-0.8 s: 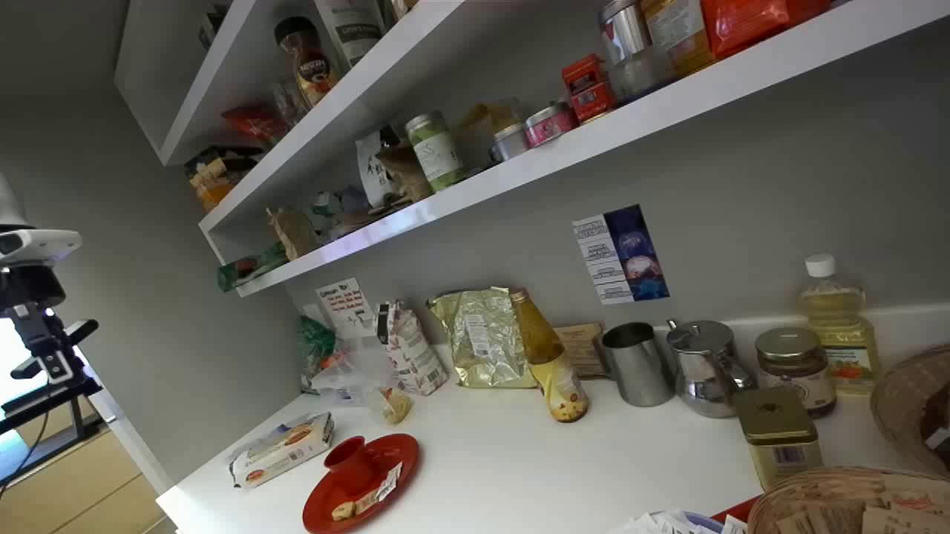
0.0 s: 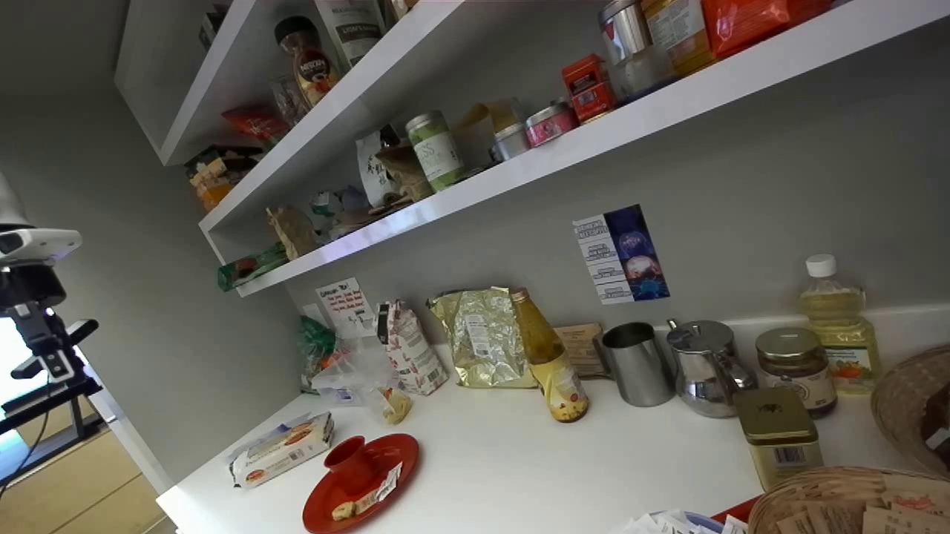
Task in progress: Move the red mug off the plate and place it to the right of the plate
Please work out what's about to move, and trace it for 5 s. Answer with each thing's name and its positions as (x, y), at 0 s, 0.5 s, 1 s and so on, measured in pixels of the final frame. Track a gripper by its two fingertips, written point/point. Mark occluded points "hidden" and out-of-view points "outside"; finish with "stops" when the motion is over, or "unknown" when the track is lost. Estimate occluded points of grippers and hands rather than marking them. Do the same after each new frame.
gripper: (68, 377)/(81, 382) (145, 336)/(147, 339) (223, 345)/(215, 344) (264, 395)/(253, 389) (306, 389)/(294, 383) (315, 415)/(302, 409) (311, 434)/(298, 427) (325, 435)/(315, 427) (337, 449)/(331, 439) (343, 461)/(338, 451) (347, 470)/(342, 460)

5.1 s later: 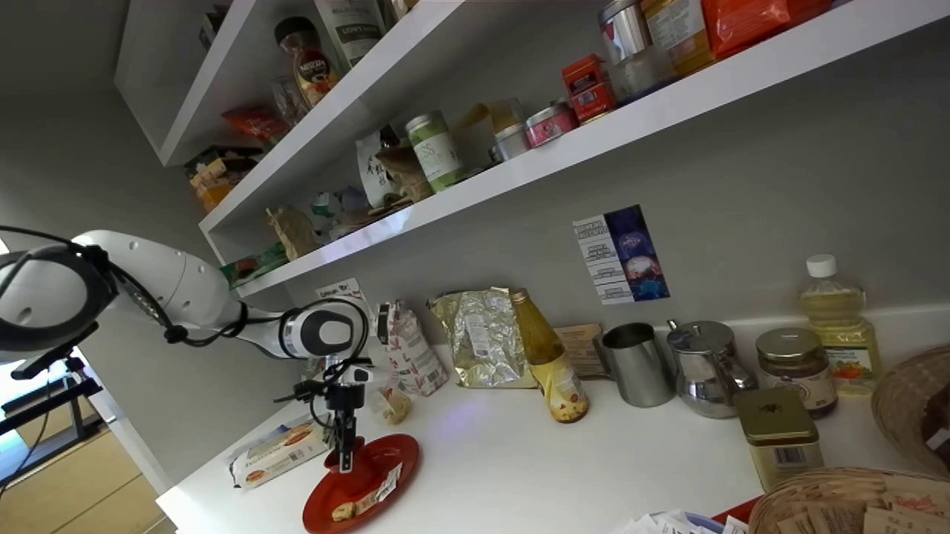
red mug: (352, 464) (349, 467) (340, 469) (341, 461) (348, 451) (357, 454) (373, 478) (379, 497) (371, 513) (364, 523) (360, 528)
gripper: (347, 473)/(341, 463) (343, 486)/(340, 480) (341, 483)/(341, 482) (344, 467)/(343, 466) (345, 450)/(345, 449) (354, 469)/(355, 468) (367, 502)/(368, 499) (372, 518)/(373, 515) outside outside outside

